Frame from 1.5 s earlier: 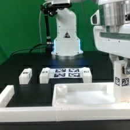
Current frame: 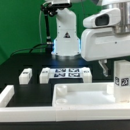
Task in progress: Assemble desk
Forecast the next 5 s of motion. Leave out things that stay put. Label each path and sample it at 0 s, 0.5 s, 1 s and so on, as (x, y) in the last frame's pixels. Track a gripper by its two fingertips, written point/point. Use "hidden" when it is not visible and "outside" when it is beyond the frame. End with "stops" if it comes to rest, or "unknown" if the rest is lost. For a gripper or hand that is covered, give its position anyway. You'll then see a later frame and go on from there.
gripper: (111, 75)/outside (117, 74)/(128, 73) (117, 73)/(128, 74) (118, 72)/(125, 75) (123, 73)/(126, 76) (115, 72)/outside (113, 73)/outside (112, 76)/outside (118, 75)/outside (117, 75)/(127, 76) (122, 74)/(126, 77)

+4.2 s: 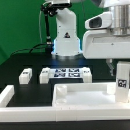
gripper: (118, 75)/(129, 76) (118, 75)/(126, 77) (125, 74)/(127, 77) (123, 73)/outside (118, 75)/outside (116, 76)/outside (119, 76)/outside (118, 76)/(128, 78) (123, 76)/(127, 79) (125, 76)/(126, 79) (126, 74)/(126, 81)

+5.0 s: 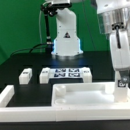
gripper: (126, 74)/(126, 81) (129, 58)/outside (129, 60)/outside (127, 54)/outside (125, 53)/outside (117, 56)/outside (103, 58)/(126, 55) (98, 62)/(120, 59) (86, 71)/(106, 68) (81, 71)/(100, 68) (77, 71)/(96, 68)

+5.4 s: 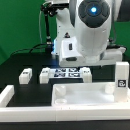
white desk leg: (87, 75) (87, 75) (87, 75) (87, 75) (87, 75) (87, 75) (87, 75) (84, 71) (81, 66) (77, 62) (72, 57)
gripper: (80, 69)/(98, 67) (79, 72)/(97, 71) (78, 75)/(96, 74) (78, 77)/(95, 77) (77, 77)/(95, 77) (79, 78)/(96, 78) (83, 78)/(91, 78) (83, 78)/(91, 78) (78, 68)/(85, 68) (72, 63)/(81, 63) (63, 54)/(72, 53)

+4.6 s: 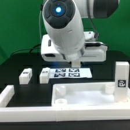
white desk leg: (76, 62) (71, 57) (68, 59) (66, 63) (63, 67) (57, 67) (59, 69) (63, 73) (61, 76) (60, 78) (61, 81)
gripper: (72, 63)/(80, 63) (62, 54)/(71, 54) (62, 53)/(72, 52) (50, 47)/(61, 45) (54, 56)/(65, 56) (57, 59)/(68, 59) (54, 58)/(66, 58) (57, 65)/(68, 65) (53, 65)/(64, 66) (55, 67)/(66, 67) (55, 69)/(66, 70)

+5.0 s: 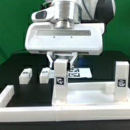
white desk leg: (61, 81) (63, 81) (65, 82) (65, 82) (65, 82) (65, 82) (65, 82) (64, 82) (63, 82) (61, 82) (60, 82)
gripper: (55, 69)/(66, 70) (56, 69)/(68, 70) (49, 69)/(74, 70) (49, 69)/(74, 70) (46, 60)/(72, 61) (51, 55)/(77, 52) (53, 65)/(79, 62) (48, 71)/(73, 69) (55, 70)/(65, 70) (56, 70)/(65, 71) (60, 70)/(61, 73)

